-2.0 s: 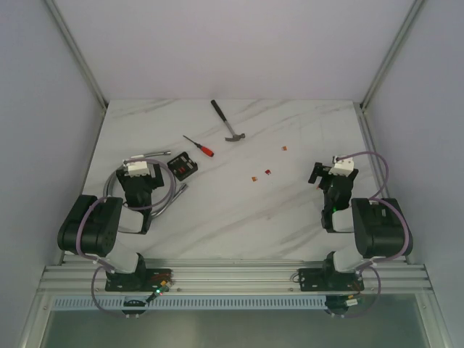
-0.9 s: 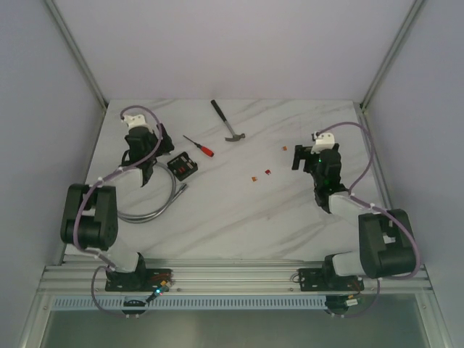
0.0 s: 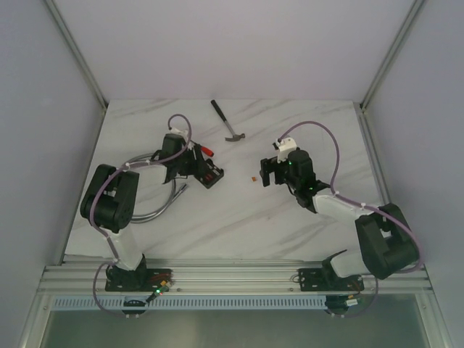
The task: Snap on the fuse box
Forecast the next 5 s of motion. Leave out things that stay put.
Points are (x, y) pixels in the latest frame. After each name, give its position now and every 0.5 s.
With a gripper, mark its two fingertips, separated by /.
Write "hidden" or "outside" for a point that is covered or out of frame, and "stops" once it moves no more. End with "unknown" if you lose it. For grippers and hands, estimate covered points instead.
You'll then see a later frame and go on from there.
black fuse box: (209, 173) (224, 179) (225, 179) (225, 180) (224, 180) (229, 194) (237, 201) (242, 205) stops
robot's left gripper: (197, 170)/(209, 168) (213, 189)/(224, 190) (205, 194)/(220, 194) (208, 175)/(218, 175) (211, 181)/(215, 181) (218, 192)/(219, 192) (232, 193)/(234, 195) (225, 176)/(237, 191) (196, 178)/(217, 182) (191, 177)/(212, 178) (191, 178)/(212, 179)
robot's right gripper: (261, 172)/(282, 164) (249, 180)/(268, 170) (248, 181)/(268, 171) (250, 179)/(270, 169) (251, 179)/(271, 170) (253, 177)/(274, 168) (266, 180)/(288, 176) (264, 175)/(286, 168) (264, 174)/(278, 167) (263, 170)/(271, 165) (263, 172)/(270, 168)

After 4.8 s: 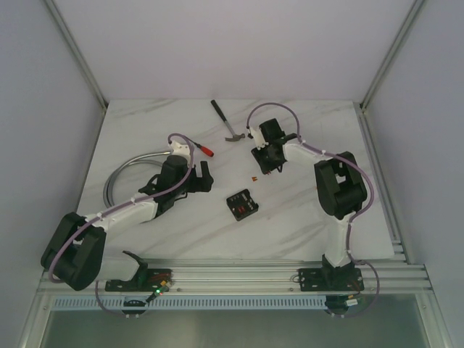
small red blade fuse: (268, 172) (268, 172) (268, 172) (268, 172) hidden (234, 154) (232, 152) (229, 150) (229, 150) hidden hidden
robot's left gripper: (190, 178)/(212, 179) (191, 179)/(213, 179) (194, 179)/(214, 180) (198, 177)/(218, 179) (217, 175)/(235, 177) (235, 171)/(248, 175) (215, 165)/(233, 166) (203, 160)/(220, 159) (221, 144)/(231, 146) (227, 146)/(233, 147) (227, 156)/(229, 157)
robot's right gripper: (263, 172)/(270, 168) (264, 172)/(269, 169) (265, 173)/(269, 170) (265, 172)/(269, 170) (263, 165)/(267, 164) (254, 158)/(258, 158) (251, 159)/(258, 158) (244, 156)/(253, 153) (253, 165)/(274, 160) (262, 166)/(283, 162) (264, 168)/(286, 164)

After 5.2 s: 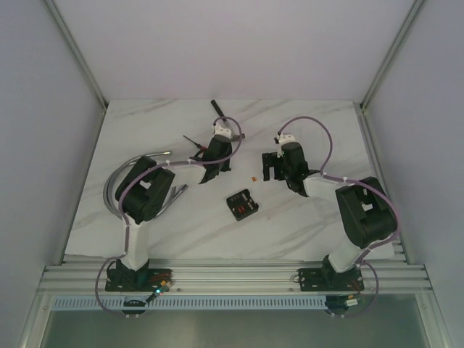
robot's left gripper: (224, 162)/(227, 163) (219, 176)/(223, 177) (217, 180)/(229, 182) (216, 180)/(229, 180) (220, 180)/(230, 179) (221, 180)/(228, 179) (223, 181)/(229, 181) (224, 181)/(229, 181) (224, 182)/(228, 182) (222, 175)/(226, 175) (229, 167)/(233, 166)
robot's right gripper: (264, 171)/(286, 167) (264, 171)/(285, 167) (264, 173)/(285, 168) (264, 173)/(286, 169) (265, 175)/(286, 171) (265, 174)/(286, 170) (265, 174)/(286, 170) (265, 174)/(286, 170) (261, 174)/(281, 171) (251, 172)/(270, 167) (238, 176)/(254, 171)

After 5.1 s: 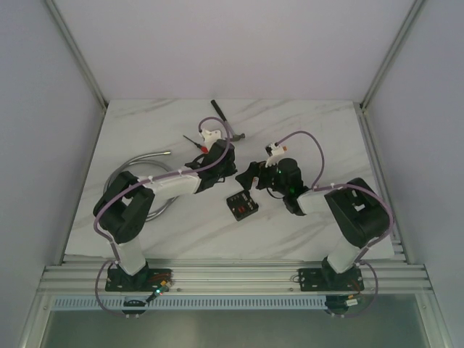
robot's left gripper: (230, 166)/(234, 165) (232, 162)/(236, 160) (234, 162)/(238, 160) (235, 162)/(239, 160) (233, 161)/(240, 158) (222, 150)/(232, 153) (234, 158)/(240, 167) (239, 168)/(241, 174) (242, 173)/(243, 176) (242, 176)/(242, 176) (239, 175)/(239, 176)
robot's right gripper: (236, 177)/(253, 172) (232, 175)/(243, 172) (234, 171)/(241, 169) (235, 167)/(238, 167) (235, 168)/(235, 168) (242, 167)/(242, 167) (242, 175)/(242, 175) (242, 177)/(242, 177) (242, 179)/(242, 179) (242, 180)/(242, 180) (244, 179)/(245, 177)

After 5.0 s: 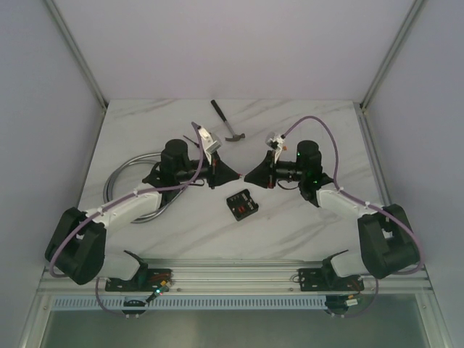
black fuse box: (242, 205) (242, 205) (239, 206) (232, 208) (226, 208) (219, 209) stops
small red blade fuse: (241, 175) (229, 178) (224, 182) hidden hidden hidden hidden hidden hidden hidden hidden
robot's left gripper: (239, 175)/(239, 176) (225, 180)/(226, 180) (220, 185)/(221, 185) (217, 187)/(217, 187) (213, 191)/(213, 191) (216, 207)/(217, 207) (216, 209)/(216, 209) stops
robot's right gripper: (244, 179)/(245, 177) (263, 190)/(264, 190) (256, 204)/(258, 203) (240, 210)/(242, 209) (228, 207)/(231, 206) (249, 190)/(267, 187) (265, 189)/(287, 187) stops

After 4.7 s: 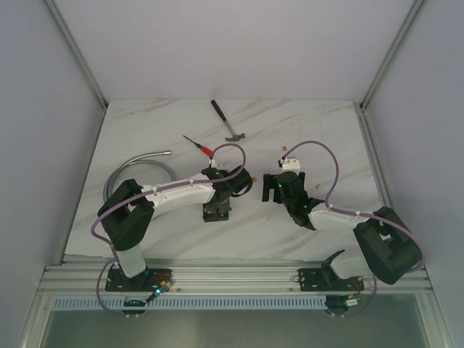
robot's left gripper: (215, 211)/(216, 211) (214, 211)/(217, 211) (214, 211)/(218, 211) (215, 208)/(216, 208) (215, 208)/(215, 208) (213, 208)/(213, 208) (218, 209)/(218, 209) (221, 208)/(225, 208) (221, 207)/(227, 207) (222, 209)/(227, 209) (220, 211)/(224, 211)

